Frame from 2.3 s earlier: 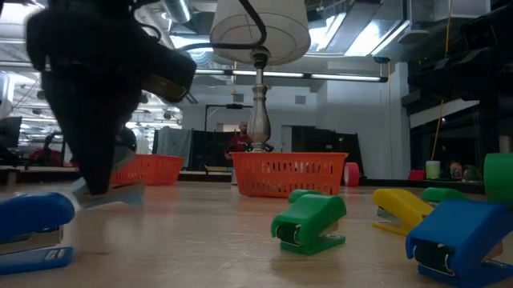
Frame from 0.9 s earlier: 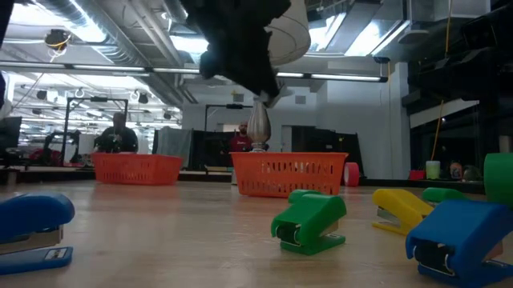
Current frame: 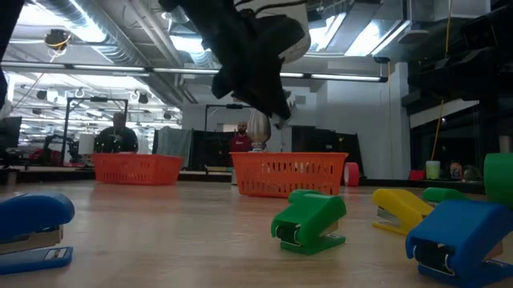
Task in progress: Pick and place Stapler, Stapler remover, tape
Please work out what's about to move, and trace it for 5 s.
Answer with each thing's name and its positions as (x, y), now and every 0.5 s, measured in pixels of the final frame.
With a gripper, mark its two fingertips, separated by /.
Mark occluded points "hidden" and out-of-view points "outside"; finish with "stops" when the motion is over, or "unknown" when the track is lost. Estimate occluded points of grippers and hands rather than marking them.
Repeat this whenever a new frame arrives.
light blue stapler: (281, 111) (289, 123) hidden hidden hidden hidden hidden hidden hidden hidden hidden
orange plastic basket: (289, 174) (289, 174) (289, 174) (289, 174) (289, 174) (289, 174) (290, 174) (276, 174) (273, 170) (274, 165) (277, 163)
robot's left gripper: (282, 118)/(286, 117) (286, 132)/(293, 131) (283, 132)/(294, 130) (263, 146)/(271, 141) (284, 128)/(290, 124) (310, 139)/(320, 135) (332, 141)/(342, 142) (327, 144)/(333, 153) (301, 166)/(306, 171) (286, 163)/(286, 163) (310, 157)/(310, 157)

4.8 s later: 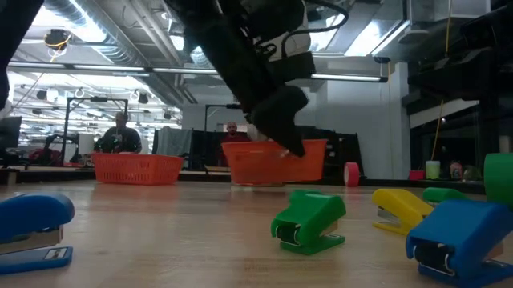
orange plastic basket: (275, 162) (281, 166) (286, 171) stops
robot's left gripper: (302, 153)/(302, 153) (312, 152)/(312, 152) (306, 156)/(306, 157) (315, 142)/(320, 144) (280, 118)/(282, 119) (225, 78)/(228, 76) (210, 75)/(210, 71) (206, 70)/(205, 65) (206, 72)/(206, 67) (205, 73)/(205, 70) (196, 87)/(196, 85)
robot's right gripper: (419, 73)/(409, 75) (419, 73)/(409, 75) (419, 73)/(409, 75) (419, 73)/(409, 75) (419, 73)/(409, 75) (419, 73)/(409, 75) (419, 73)/(409, 75) (421, 23)/(411, 35) (398, 41)/(395, 52) (374, 34)/(378, 41) (356, 70)/(363, 71)

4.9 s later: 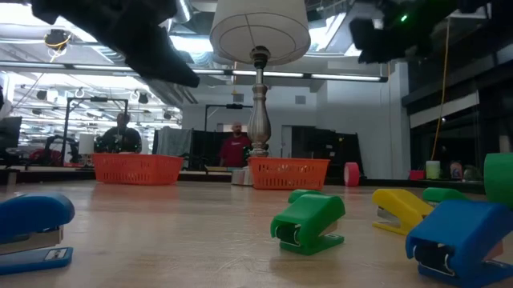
red tape roll: (351, 174) (351, 174) (351, 174) (351, 174) (351, 174) (348, 156) (339, 128) (307, 61) (288, 32) (277, 30) (241, 55)
robot's left gripper: (198, 85)/(198, 82) (196, 88)/(196, 85) (196, 88)/(196, 85) (196, 88)/(197, 85) (195, 88)/(197, 86) (195, 88)/(197, 86) (198, 84)/(201, 79) (216, 51)/(219, 41) (248, 38)/(253, 21) (268, 40)/(272, 25) (263, 51)/(265, 45)
robot's right gripper: (360, 58)/(367, 59) (350, 116)/(356, 117) (351, 132)/(366, 133) (341, 156)/(359, 156) (345, 170)/(361, 169) (348, 170)/(355, 170) (341, 117)/(346, 118) (313, 44)/(313, 50) (290, 15)/(289, 23) (281, 18)/(279, 26) (282, 17)/(279, 33)

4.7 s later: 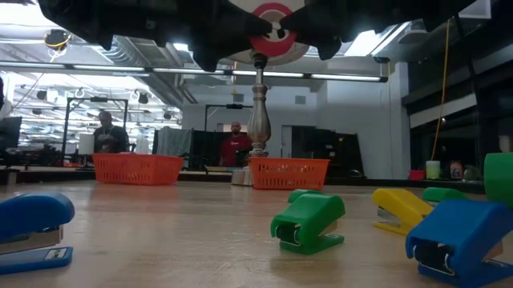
red tape roll: (273, 30) (220, 72) (167, 114) hidden hidden hidden hidden hidden hidden hidden hidden
robot's left gripper: (269, 38)/(271, 31) (240, 65)/(244, 61) (161, 116)/(167, 115) (148, 141)/(154, 142) (135, 159)/(147, 163) (142, 141)/(155, 144) (188, 90)/(198, 85) (204, 63)/(210, 54) (205, 65)/(210, 57) stops
robot's right gripper: (281, 19)/(279, 28) (284, 26)/(282, 43) (285, 32)/(284, 50) (286, 36)/(285, 52) (287, 37)/(285, 54) (293, 43)/(290, 59) (394, 96)/(384, 106) (489, 118)/(452, 120) (511, 123)/(472, 126) (509, 143)/(473, 143) outside/(485, 158)

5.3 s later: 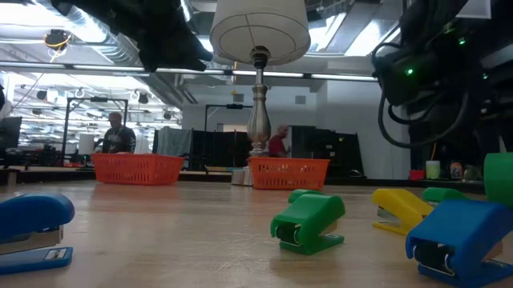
purple tape roll: hidden hidden (477, 180) (345, 122) (316, 87) (287, 51) (264, 22) (262, 28) (243, 58) (189, 112) (167, 138)
robot's left gripper: (206, 68)/(211, 60) (204, 72)/(209, 64) (204, 71)/(209, 64) (205, 69)/(210, 61) (235, 64)/(240, 56) (246, 65)/(248, 55) (251, 48)/(251, 35) (253, 39)/(253, 32) (239, 70)/(242, 65) (178, 114)/(184, 113) (154, 139)/(161, 138)
robot's right gripper: outside/(487, 162) (511, 164)/(483, 165) (486, 169)/(472, 169) (349, 107)/(346, 108) (282, 30)/(281, 36) (271, 22)/(270, 28) (274, 8)/(272, 15) (274, 7)/(272, 14) (280, 35)/(279, 46) (287, 52)/(288, 65) (288, 54)/(289, 66)

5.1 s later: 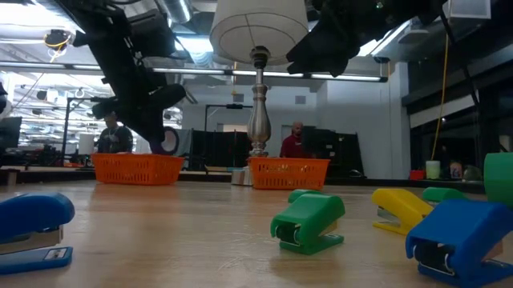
orange plastic basket: (137, 169) (137, 169) (137, 169) (137, 169) (137, 169) (137, 169) (131, 153) (135, 162) (132, 168) stops
robot's left gripper: (153, 141)/(161, 141) (150, 147)/(161, 147) (172, 116)/(182, 114) (148, 124)/(148, 127) (141, 147)/(135, 154) (132, 164)/(129, 167) (137, 153)/(137, 153) (144, 160)/(144, 160) (142, 165)/(142, 166) (144, 164)/(141, 166) (154, 135)/(152, 137)
robot's right gripper: (288, 54)/(289, 66) (288, 54)/(289, 66) (309, 78)/(306, 89) (356, 102)/(345, 113) stops

